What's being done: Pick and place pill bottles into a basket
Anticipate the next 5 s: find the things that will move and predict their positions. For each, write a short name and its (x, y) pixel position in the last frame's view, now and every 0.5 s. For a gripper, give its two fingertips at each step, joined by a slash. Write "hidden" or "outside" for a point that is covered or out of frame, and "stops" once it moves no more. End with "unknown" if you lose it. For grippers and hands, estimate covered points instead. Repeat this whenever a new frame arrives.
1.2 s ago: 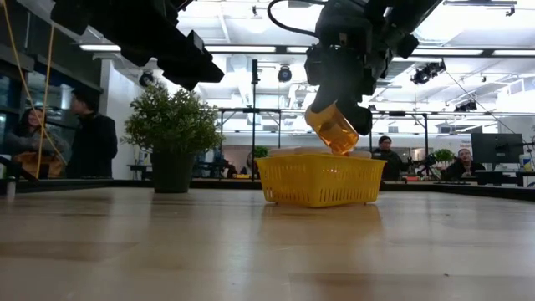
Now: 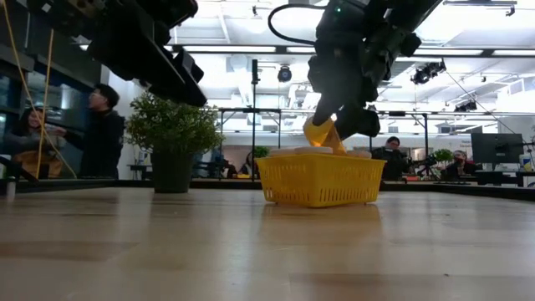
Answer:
orange pill bottle: (326, 138) (324, 142) (321, 146) stops
robot's left gripper: (205, 105)/(182, 88) (205, 106)/(181, 90) (224, 62)/(213, 46) (226, 42)/(222, 35) (168, 60)/(167, 59) (141, 59)/(140, 58) (136, 65)/(135, 63) (134, 74)/(133, 73) stops
robot's right gripper: (315, 126)/(325, 145) (322, 123)/(333, 148) (305, 73)/(312, 88) (348, 70)/(350, 79) (355, 80)/(356, 85) (384, 68)/(383, 69) (398, 82)/(398, 82) (408, 92)/(408, 92) stops

